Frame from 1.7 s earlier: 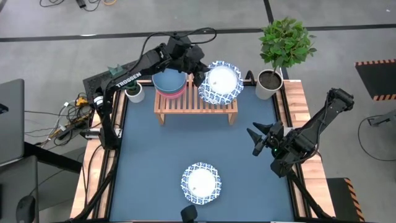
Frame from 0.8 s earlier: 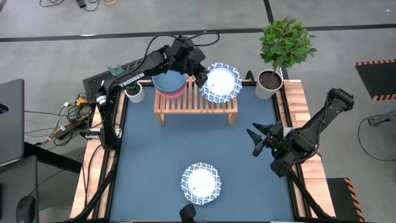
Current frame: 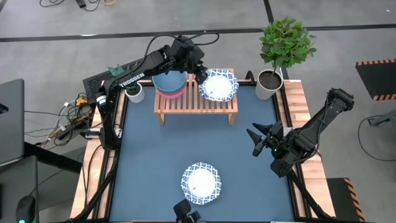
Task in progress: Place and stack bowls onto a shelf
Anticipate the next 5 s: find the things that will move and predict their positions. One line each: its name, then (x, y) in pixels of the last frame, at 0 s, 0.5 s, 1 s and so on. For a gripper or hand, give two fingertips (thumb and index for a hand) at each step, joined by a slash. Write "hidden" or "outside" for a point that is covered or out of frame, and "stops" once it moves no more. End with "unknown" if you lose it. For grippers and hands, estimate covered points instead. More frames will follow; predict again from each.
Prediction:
robot's left gripper: (203, 63)/(207, 68) (205, 73)/(207, 80) (194, 132)/(193, 140) (178, 164)/(179, 172) (176, 167)/(178, 174) (177, 158)/(179, 166) (176, 159)/(179, 166) (177, 164)/(181, 170) (180, 173)/(184, 177) (183, 180)/(187, 184) (183, 180)/(188, 184)
robot's right gripper: (247, 130)/(253, 124) (247, 130)/(253, 124) (246, 132)/(251, 127) (244, 137)/(249, 131) (243, 138)/(249, 132) (243, 135)/(248, 129) (241, 138)/(246, 133) (241, 138)/(245, 134) (242, 141)/(246, 136) stops

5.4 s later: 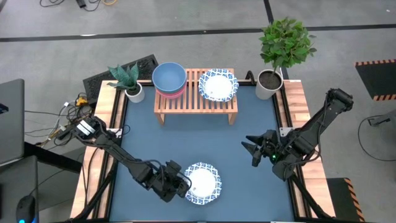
blue-patterned white paper bowl: (202, 183) (203, 184) (203, 183) (203, 174) (207, 150) (210, 109) (215, 86) (219, 79) stops
robot's left gripper: (183, 180)/(187, 183) (185, 180)/(186, 181) (187, 176)/(187, 176) (188, 168)/(188, 168) (188, 148)/(188, 148) (188, 110)/(188, 110) (193, 87)/(193, 87) (194, 76)/(194, 76) (205, 69)/(205, 69) (207, 62)/(207, 62) (206, 66)/(206, 66)

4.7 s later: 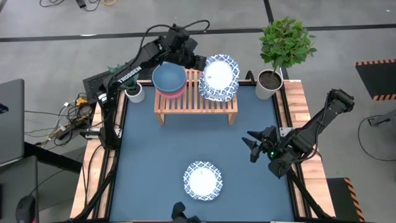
blue-patterned white paper bowl: (219, 74) (220, 77) (220, 79) (219, 80) (219, 82) stops
robot's left gripper: (206, 64)/(206, 64) (206, 67)/(206, 67) (207, 68)/(207, 68) (206, 69)/(206, 69) (205, 69)/(205, 69) (204, 69)/(207, 71) (208, 86)/(209, 90) (191, 136)/(191, 143) (173, 186)/(173, 194) (181, 162)/(184, 167) (188, 164)/(190, 168)

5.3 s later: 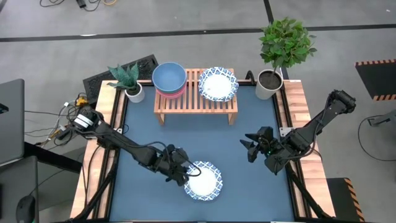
blue-patterned white paper bowl: (203, 181) (202, 180) (201, 180) (202, 180) (203, 173) (203, 142) (202, 90) (209, 69) (215, 72) (220, 76) (223, 74)
robot's left gripper: (187, 162)/(190, 168) (187, 162)/(191, 169) (187, 165)/(191, 172) (189, 169)/(190, 169) (192, 170)/(192, 170) (189, 136)/(189, 136) (183, 84)/(183, 84) (190, 63)/(190, 63) (201, 66)/(201, 66) (204, 72)/(204, 72) (207, 60)/(207, 60)
robot's right gripper: (240, 140)/(245, 135) (240, 140)/(245, 135) (240, 140)/(245, 134) (240, 140)/(245, 134) (240, 140)/(245, 134) (240, 140)/(245, 134) (240, 140)/(246, 134) (240, 135)/(246, 130) (239, 132)/(245, 127) stops

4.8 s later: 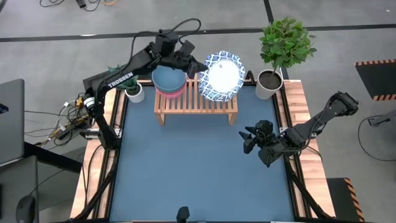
blue-patterned white paper bowl: (223, 74) (222, 76) (222, 77) (220, 79) (218, 79) (217, 79) (217, 81) stops
robot's left gripper: (207, 67)/(207, 67) (207, 61)/(207, 61) (208, 69)/(208, 69) (207, 70)/(207, 70) (206, 68)/(207, 69) (205, 68)/(207, 71) (203, 65)/(206, 69) (205, 67)/(208, 73) (203, 62)/(206, 69) (194, 81)/(195, 89) (179, 108)/(175, 120)
robot's right gripper: (239, 132)/(245, 127) (239, 132)/(245, 127) (240, 132)/(246, 127) (240, 132)/(246, 127) (240, 132)/(246, 127) (240, 132)/(246, 127) (240, 132)/(246, 127) (240, 132)/(246, 127) (238, 132)/(244, 128) (233, 137)/(238, 130) (237, 126)/(240, 118)

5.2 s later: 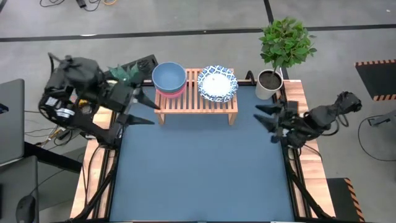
hand on the left: outside outside outside outside outside outside outside outside (12, 212)/(28, 203) (14, 208)/(29, 199) (16, 202)/(30, 194)
robot's left gripper: (162, 110)/(157, 122) (157, 121)/(154, 131) (143, 121)/(140, 129) (146, 126)/(143, 133) (148, 128)/(146, 135) (156, 134)/(154, 141) stops
robot's right gripper: (252, 116)/(254, 107) (259, 113)/(260, 106) (264, 111)/(265, 105) (260, 114)/(262, 109) (253, 119)/(256, 115) stops

